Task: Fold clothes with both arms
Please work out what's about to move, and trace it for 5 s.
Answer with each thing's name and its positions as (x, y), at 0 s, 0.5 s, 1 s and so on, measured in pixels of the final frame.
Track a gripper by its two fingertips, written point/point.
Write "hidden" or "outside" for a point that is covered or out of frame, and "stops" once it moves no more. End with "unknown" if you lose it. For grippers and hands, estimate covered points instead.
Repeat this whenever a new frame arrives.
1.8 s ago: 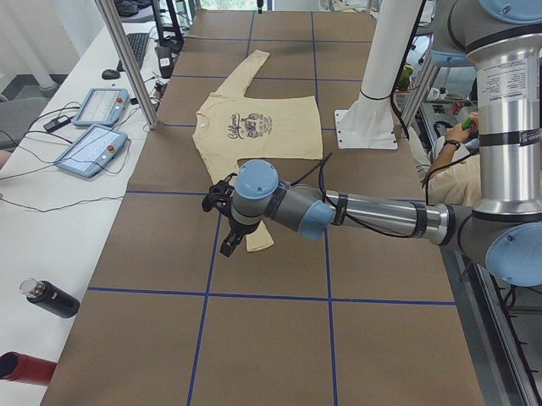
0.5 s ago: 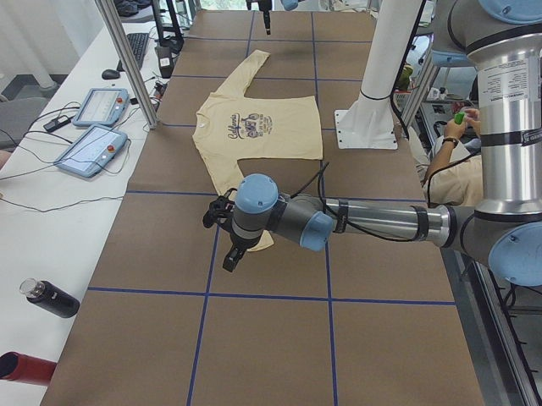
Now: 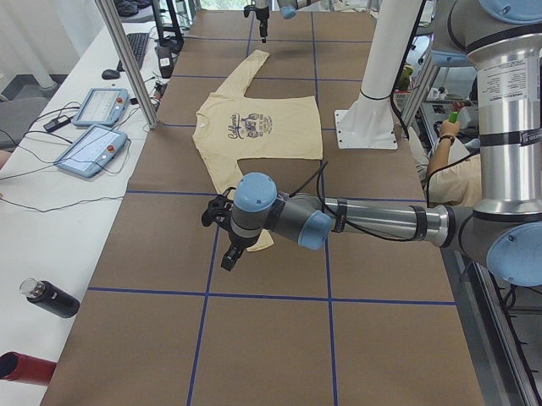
robot's right gripper: (266, 44)/(267, 38) (257, 47)/(260, 41) (254, 49)/(255, 44) (256, 50)/(256, 44) (257, 51)/(258, 46) stops

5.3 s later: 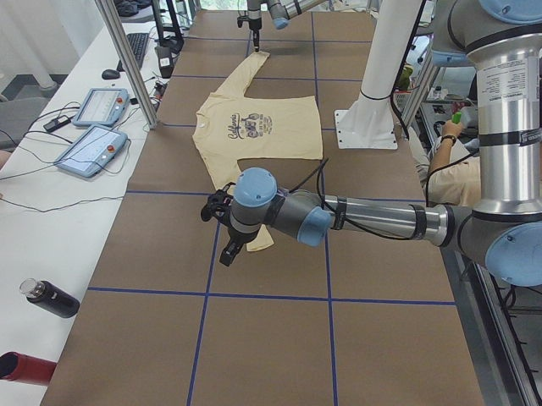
robot's right gripper: (258, 53)/(259, 50) (258, 53)/(258, 50) (258, 54)/(258, 51) (257, 53)/(257, 52) (255, 49)/(255, 49) (247, 43)/(247, 43) (231, 61)/(231, 61) (220, 90)/(220, 90) (221, 114)/(221, 114) (224, 133)/(224, 132) (221, 139)/(221, 139)

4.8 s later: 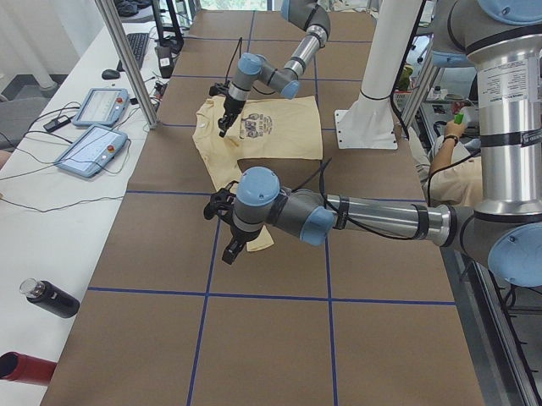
robot's left gripper: (231, 258)/(248, 234) (231, 257)/(248, 233) (236, 252)/(252, 228) (235, 266)/(250, 241) (242, 263)/(255, 241) (244, 259)/(258, 239) (248, 258)/(258, 243) (250, 255)/(259, 242) (246, 252)/(255, 240) stops
robot's right gripper: (222, 137)/(222, 137) (219, 140)/(221, 139) (215, 139)/(225, 135) (223, 122)/(234, 119) (231, 102)/(241, 101) (234, 91)/(244, 90) stops

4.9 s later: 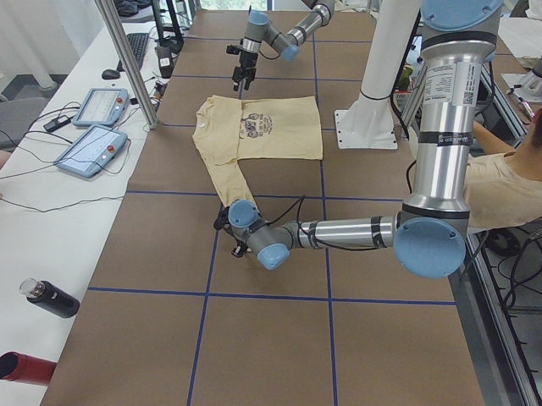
pale yellow long-sleeved shirt: (252, 142) (252, 141) (252, 140) (252, 138) (253, 133) (253, 129) stops
robot's left gripper: (244, 252)/(252, 242) (249, 245)/(249, 245) (255, 228)/(255, 228) (248, 178)/(248, 178) (244, 119)/(244, 119) (229, 80)/(229, 80) (218, 68)/(218, 67) (222, 74)/(222, 73) (222, 80)/(221, 69) (227, 83)/(226, 69) (245, 98)/(244, 83)
robot's right gripper: (236, 92)/(246, 91) (236, 91)/(246, 90) (239, 88)/(248, 88) (250, 77)/(258, 76) (258, 60)/(263, 56) (262, 51)/(265, 47) (262, 51)/(265, 48) (262, 51)/(264, 48) (262, 52)/(264, 49) (263, 73)/(268, 72) (285, 92)/(294, 90)

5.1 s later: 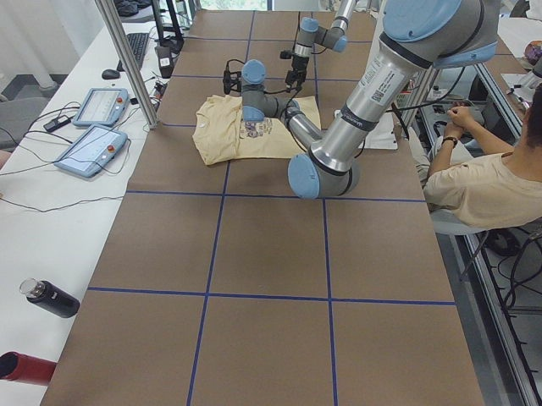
robot's left gripper: (245, 101)/(245, 86) (244, 115)/(245, 100) (244, 116)/(245, 101) (244, 117)/(245, 102) (244, 117)/(245, 103) (244, 117)/(245, 102) (244, 117)/(245, 102) (244, 118)/(245, 102) (244, 117)/(245, 102) (247, 119)/(246, 102) (267, 140)/(262, 124)
robot's right gripper: (288, 93)/(297, 91) (303, 98)/(313, 94) (305, 99)/(315, 94) (306, 99)/(314, 95) (307, 100)/(313, 97) (309, 98)/(315, 95) (310, 99)/(317, 95) (310, 100)/(317, 96) (312, 99)/(314, 98) (313, 95)/(313, 95) (314, 92)/(314, 92)

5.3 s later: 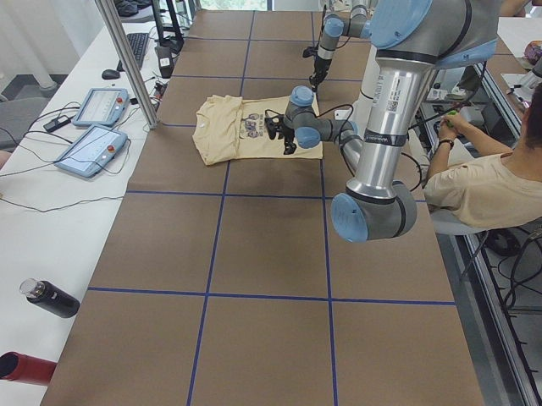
robot's left gripper: (284, 154)/(280, 139) (306, 162)/(300, 149) (317, 160)/(311, 149) (323, 160)/(318, 151) (323, 159)/(318, 151) (322, 159)/(318, 151) (321, 160)/(318, 153) (319, 156)/(319, 156) (322, 147)/(322, 146) (328, 135)/(327, 135) (327, 131)/(327, 130)
robot's right gripper: (314, 92)/(314, 92) (314, 92)/(314, 92) (314, 92)/(314, 92) (314, 92)/(314, 92) (314, 92)/(314, 92) (314, 92)/(314, 92) (314, 92)/(314, 92) (314, 92)/(314, 92) (315, 91)/(316, 91) (325, 81)/(325, 81) (323, 76)/(323, 76)

